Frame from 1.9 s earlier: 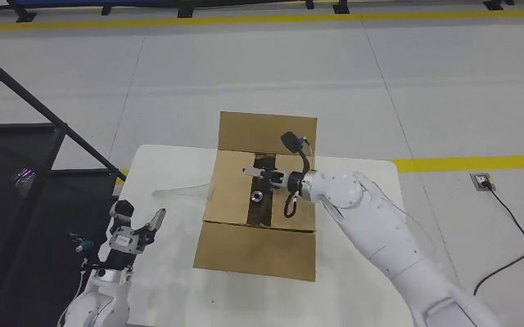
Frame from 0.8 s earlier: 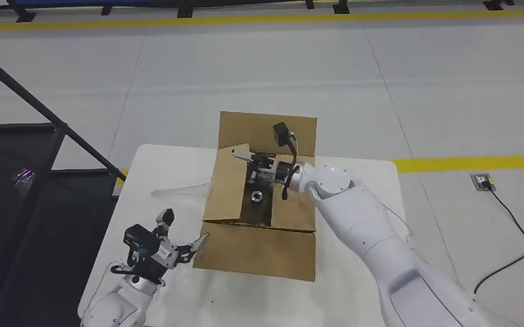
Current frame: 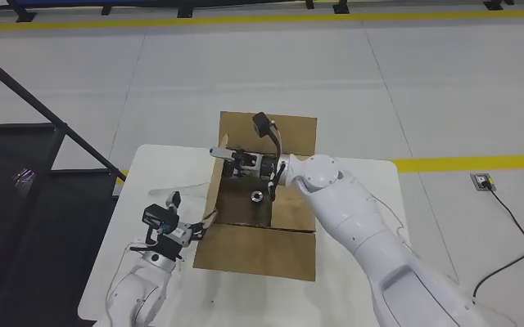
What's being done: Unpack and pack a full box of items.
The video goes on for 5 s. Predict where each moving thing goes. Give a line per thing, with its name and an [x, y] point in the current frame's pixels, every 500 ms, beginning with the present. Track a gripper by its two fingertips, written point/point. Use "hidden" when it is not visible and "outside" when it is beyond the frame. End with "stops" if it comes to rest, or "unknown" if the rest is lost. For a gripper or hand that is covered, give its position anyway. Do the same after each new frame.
robot's left gripper: [173, 191]/[220, 214] [146, 195]/[198, 211] [127, 209]/[178, 216] [129, 213]/[178, 220] [133, 213]/[184, 223] [147, 212]/[196, 227] [168, 204]/[216, 226] [138, 196]/[190, 206] [132, 196]/[181, 203] [134, 203]/[181, 208] [119, 192]/[172, 199]
robot's right gripper: [212, 150]/[225, 166] [228, 144]/[237, 156] [262, 133]/[262, 141] [262, 133]/[263, 141] [235, 170]/[257, 175] [223, 167]/[242, 175] [200, 159]/[218, 166] [186, 160]/[207, 162] [200, 148]/[217, 150] [201, 153]/[218, 148] [206, 158]/[225, 151]

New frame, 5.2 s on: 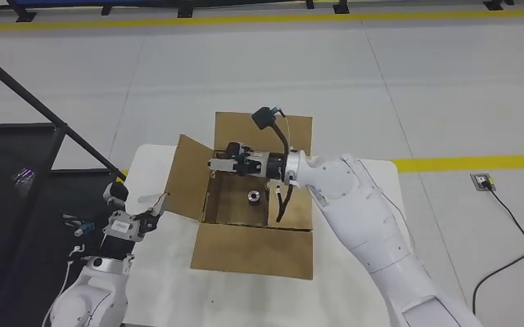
robot's left gripper: [114, 183]/[171, 195] [182, 169]/[225, 191] [183, 170]/[226, 191] [233, 184]/[263, 193] [262, 198]/[287, 199] [277, 198]/[297, 197] [289, 184]/[309, 186] [315, 186]/[343, 185] [321, 190]/[351, 188] [311, 156]/[334, 152] [202, 140]/[214, 134]
robot's right gripper: [210, 165]/[229, 152] [261, 175]/[272, 152] [261, 174]/[272, 151] [299, 171]/[306, 144] [334, 175]/[337, 151] [341, 176]/[344, 153] [362, 161]/[364, 144] [405, 156]/[402, 150] [408, 156]/[404, 150] [374, 160]/[388, 139] [292, 180]/[316, 141]

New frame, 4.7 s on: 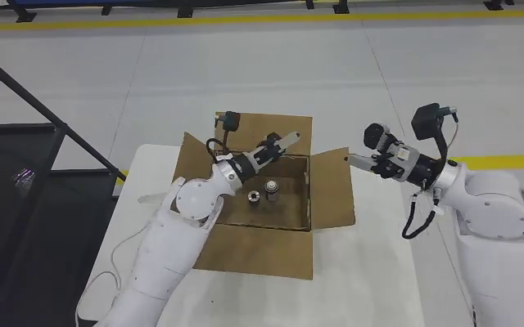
spray can: [272, 190] [272, 190] [272, 190] [272, 190] [269, 188] [261, 172] [265, 143] [360, 151] [364, 171] [367, 192] [371, 212]
robot's left gripper: [279, 140]/[297, 135] [166, 153]/[170, 144] [162, 163]/[160, 153] stops
robot's right gripper: [345, 161]/[367, 130] [267, 202]/[287, 160] [255, 208]/[281, 173] [256, 203]/[283, 174] [264, 192]/[272, 184] [257, 177]/[264, 169] [264, 148]/[271, 139] [356, 156]/[371, 151] [379, 193]/[392, 191] [370, 207]/[381, 206] [359, 213]/[384, 209]

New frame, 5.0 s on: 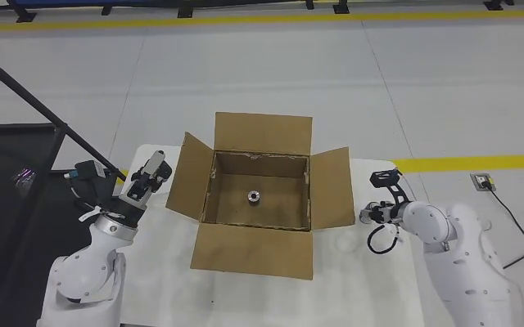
small metal cylinder: [254, 198] [254, 198] [254, 198] [254, 198] hidden hidden hidden hidden hidden [251, 192] [253, 184]
robot's left gripper: [162, 163]/[160, 153] [162, 163]/[160, 153] [162, 163]/[160, 154] [143, 169]/[136, 157] [135, 172]/[125, 159] [135, 172]/[125, 159] [135, 172]/[125, 159] [142, 173]/[136, 161] [142, 175]/[138, 163] [141, 172]/[137, 159] [154, 163]/[151, 151]
robot's right gripper: [359, 213]/[384, 209] [353, 215]/[393, 209] [363, 181]/[409, 174] [254, 195]/[285, 157] [233, 208]/[264, 179] [237, 208]/[268, 184] [234, 204]/[262, 184] [233, 210]/[266, 186] [239, 208]/[266, 189] [244, 192]/[249, 188] [235, 183]/[240, 178]

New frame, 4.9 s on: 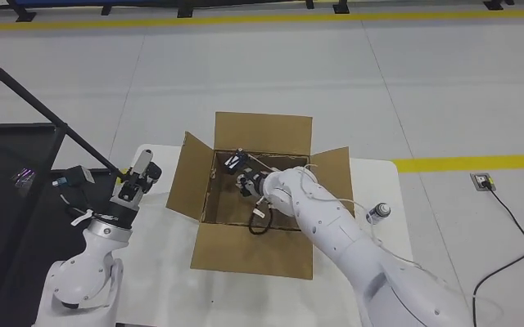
small metal cylinder: [243, 181] [292, 197] [330, 214] [350, 233] [365, 245] [370, 246] stops
robot's left gripper: [151, 165]/[148, 152] [157, 160]/[155, 148] [158, 159]/[154, 148] [158, 159]/[154, 148] [158, 159]/[154, 148] [158, 159]/[154, 148] [158, 159]/[154, 148] [158, 159]/[154, 148] [157, 159]/[155, 146] [143, 158]/[136, 144] [141, 157]/[130, 143]
robot's right gripper: [238, 184]/[243, 178] [260, 194]/[267, 187] [355, 200]/[365, 198] [363, 236]/[371, 235] [364, 243]/[371, 243] [362, 243]/[378, 244] [361, 223]/[407, 224] [370, 195]/[411, 189] [326, 191]/[359, 184] [315, 205]/[350, 195] [313, 227]/[346, 211]

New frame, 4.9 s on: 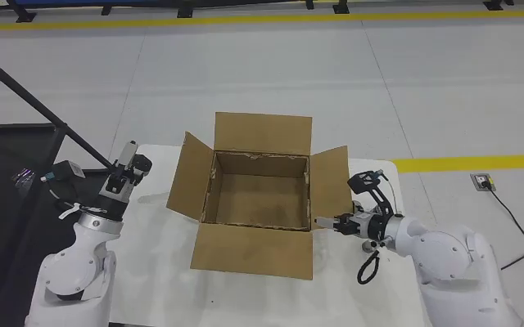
small metal cylinder: [371, 245] [371, 245] [371, 245] [371, 245] [356, 226] [340, 207] [300, 191] hidden hidden hidden hidden
robot's left gripper: [141, 157]/[131, 143] [140, 159]/[126, 145] [143, 159]/[128, 145] [144, 159]/[130, 145] [141, 161]/[127, 147] [139, 163]/[124, 149] [123, 174]/[103, 161] [109, 180]/[85, 168] stops
robot's right gripper: [314, 222]/[348, 208] [331, 225]/[372, 217] [351, 249]/[399, 248] [352, 245]/[395, 247] [367, 242]/[376, 242] [391, 201]/[403, 201] [290, 174]/[301, 169] [238, 192]/[246, 187] [244, 198]/[253, 193] [239, 200]/[258, 189] [219, 186]/[247, 170]

